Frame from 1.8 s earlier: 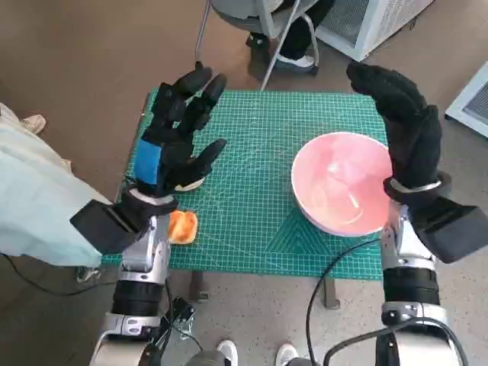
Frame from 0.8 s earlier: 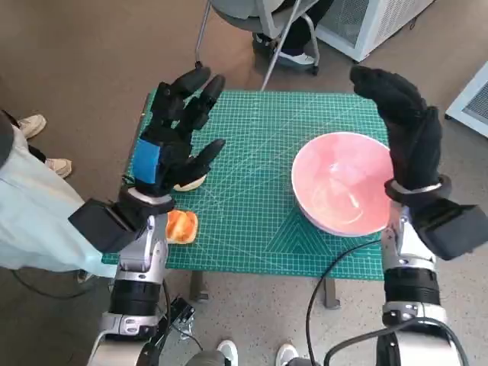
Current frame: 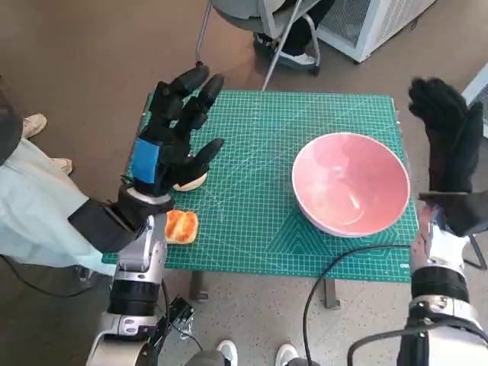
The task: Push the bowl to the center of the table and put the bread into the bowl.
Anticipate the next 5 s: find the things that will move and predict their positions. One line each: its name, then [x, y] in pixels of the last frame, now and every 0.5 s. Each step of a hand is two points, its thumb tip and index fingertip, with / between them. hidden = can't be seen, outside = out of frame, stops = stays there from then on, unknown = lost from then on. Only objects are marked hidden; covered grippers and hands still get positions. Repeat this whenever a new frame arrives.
pink bowl: [350, 184] [350, 184] [350, 184] [341, 184] [332, 185] [316, 183] [295, 180] [285, 179] stops
hand on the left: [221, 141]/[220, 76] [223, 140]/[220, 76] [223, 140]/[220, 75] [218, 141]/[215, 77] [212, 142]/[209, 78] [208, 145]/[204, 80] [205, 149]/[201, 83] [201, 150]/[195, 85] [188, 157]/[181, 93] [154, 174]/[152, 107] [146, 208]/[161, 141]
hand on the right: [478, 104]/[416, 82] [471, 117]/[427, 109] [457, 136]/[418, 133] [441, 141]/[404, 137] [425, 146]/[391, 141] [411, 144]/[377, 138] [400, 138]/[363, 130] [390, 133]/[354, 126] [393, 118]/[357, 113] [415, 76]/[371, 64] [399, 84]/[332, 57]

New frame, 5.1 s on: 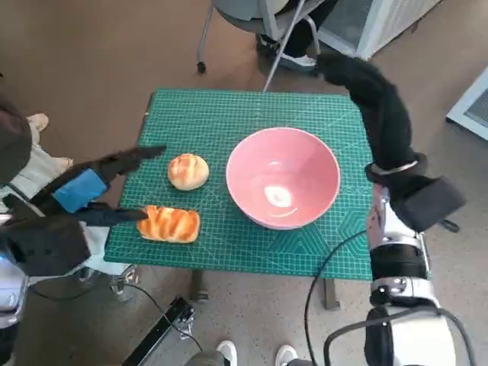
long striped bread: [165, 226] [165, 226] [166, 225] [166, 224] [168, 220] [174, 206] [180, 191] [206, 179] [237, 167] [268, 156] [274, 171]
hand on the left: [146, 216]/[165, 149] [152, 233]/[178, 175] [155, 243]/[186, 193] [157, 242]/[187, 198] [160, 238]/[188, 200] [165, 224]/[197, 187] [170, 210]/[205, 173] [196, 198]/[231, 163] [228, 187]/[262, 152] [259, 176]/[292, 142] [259, 171]/[294, 126]
hand on the right: [393, 88]/[321, 58] [391, 99]/[313, 65] [390, 106]/[309, 70] [390, 110]/[308, 72] [391, 112]/[308, 73] [391, 113]/[309, 74] [392, 114]/[310, 75] [395, 115]/[313, 75] [398, 116]/[316, 75] [401, 117]/[319, 75] [403, 118]/[322, 76]

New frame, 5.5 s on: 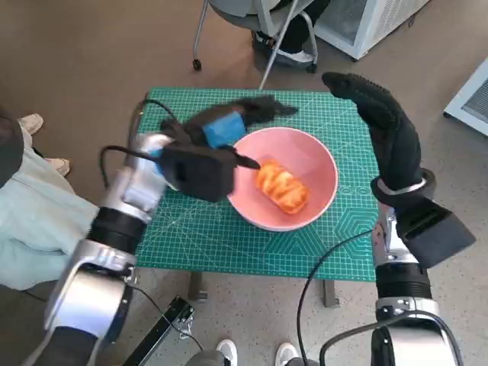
round bread bun: hidden [185, 172] [185, 172] [185, 172] [185, 172] [185, 172] hidden [182, 179] [182, 172] [199, 137] [233, 129]
hand on the left: [258, 165]/[297, 111] [222, 142]/[255, 80] [183, 143]/[207, 86] [182, 155]/[204, 106] [182, 167]/[202, 126] [181, 174]/[203, 139] [183, 183]/[205, 152] [183, 186]/[203, 158] [181, 179]/[199, 150] [198, 151]/[216, 117] [229, 149]/[253, 114]
hand on the right: [405, 119]/[324, 77] [405, 119]/[324, 77] [402, 119]/[321, 78] [403, 119]/[321, 78] [405, 119]/[322, 78] [411, 118]/[325, 77] [416, 117]/[329, 76] [416, 117]/[330, 75] [415, 118]/[329, 76] [412, 119]/[326, 78] [411, 120]/[326, 78]

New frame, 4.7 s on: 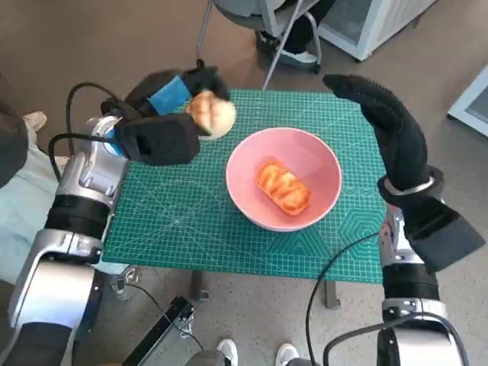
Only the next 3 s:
round bread bun: [211, 116] [248, 138] [259, 171] [262, 186] [264, 195] stops
hand on the left: [210, 134]/[228, 98] [242, 158]/[269, 125] [246, 187]/[284, 152] [247, 177]/[275, 131] [248, 158]/[261, 97] [241, 149]/[243, 85] [228, 147]/[223, 88]
hand on the right: [410, 120]/[325, 79] [412, 120]/[327, 78] [413, 122]/[328, 79] [414, 121]/[331, 77] [416, 119]/[334, 75] [416, 118]/[336, 73] [415, 117]/[338, 72]

